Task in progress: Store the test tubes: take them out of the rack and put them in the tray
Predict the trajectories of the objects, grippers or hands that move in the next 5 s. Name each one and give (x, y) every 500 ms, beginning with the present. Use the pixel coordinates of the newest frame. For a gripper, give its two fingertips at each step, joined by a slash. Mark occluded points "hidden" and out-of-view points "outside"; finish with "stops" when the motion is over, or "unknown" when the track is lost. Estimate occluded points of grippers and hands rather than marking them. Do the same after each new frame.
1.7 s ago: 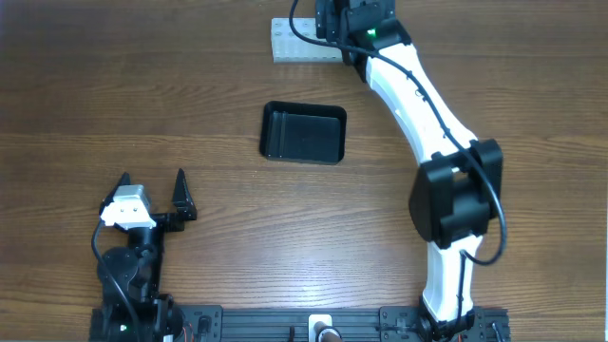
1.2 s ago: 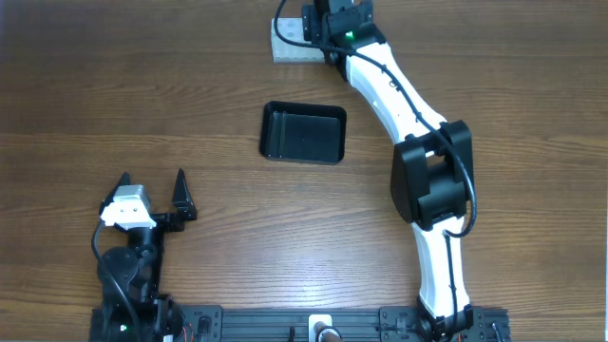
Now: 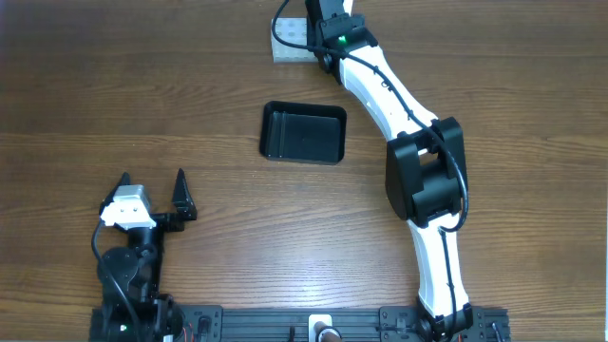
right gripper: (321, 23)/(338, 23) (323, 21)/(335, 21) (324, 21)/(334, 21) (325, 20)/(333, 20) (326, 20)/(332, 20) (321, 20)/(327, 20) (315, 20)/(321, 20) (315, 17)/(321, 17) (313, 14)/(319, 14) (315, 21)/(321, 21) (307, 70)/(313, 70)

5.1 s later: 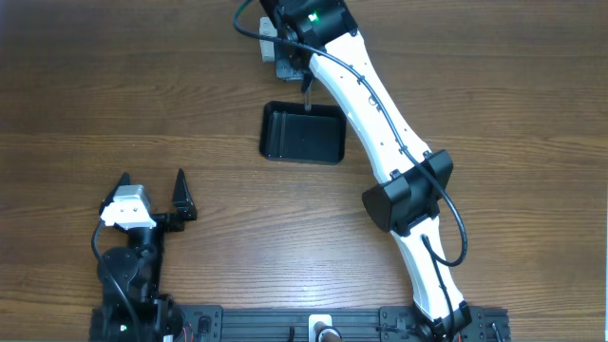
clear test tube: (308, 92) (303, 114) (312, 126) (313, 132) (313, 135) (312, 138) (313, 139) (318, 140) stops
right gripper: (305, 82)/(312, 82) (300, 99)/(307, 99) (309, 109)/(316, 109) (310, 115)/(316, 115) (310, 119)/(316, 119) (309, 123)/(316, 123) (306, 123)/(318, 123) (297, 124)/(328, 126) (300, 105)/(334, 107) (308, 56)/(346, 58) (312, 25)/(351, 27)

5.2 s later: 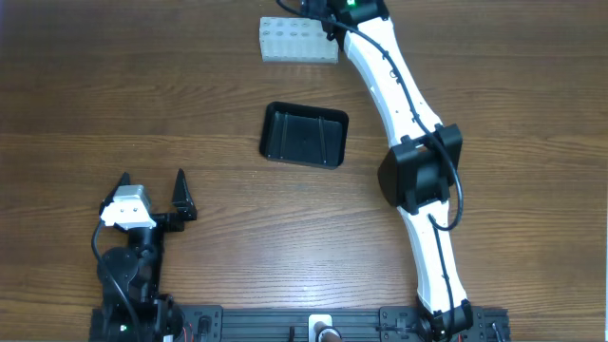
right gripper: (310, 24)/(349, 25) (306, 22)/(342, 23) (304, 24)/(338, 24) (306, 22)/(333, 22) (309, 21)/(329, 21) (313, 20)/(325, 20) (316, 20)/(323, 20) (321, 25)/(328, 25) (327, 29)/(333, 29) (329, 39)/(336, 40) (323, 71)/(329, 71)

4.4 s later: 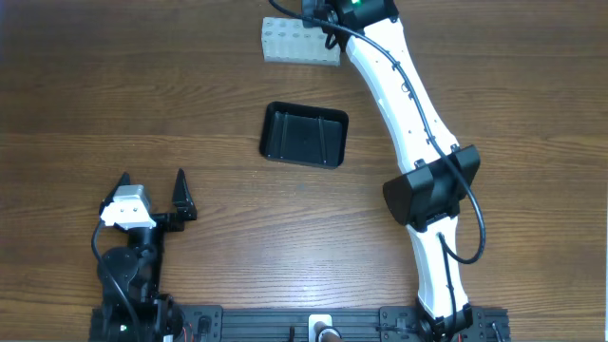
clear test tube: hidden hidden (316, 128) (316, 129) (316, 131) (315, 133) (314, 135) (312, 136) (307, 136) (302, 137) (301, 137)
right gripper: (331, 33)/(337, 33) (324, 65)/(331, 65) (317, 96)/(324, 97) (314, 110)/(321, 110) (314, 112)/(321, 113) (313, 114)/(319, 115) (311, 115)/(318, 116) (309, 116)/(317, 117) (302, 117)/(322, 119) (297, 116)/(332, 118) (312, 103)/(363, 102)

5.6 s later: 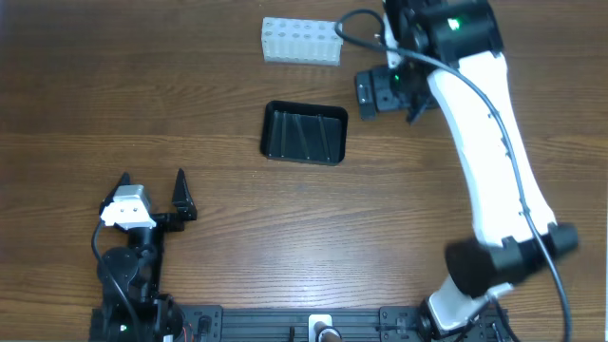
right gripper: (367, 119)/(442, 110) (370, 101)/(446, 95) (378, 93)/(449, 86) (393, 108)/(454, 99) (403, 134)/(464, 128) (414, 156)/(473, 154) (418, 169)/(477, 168) (419, 172)/(477, 172) stops

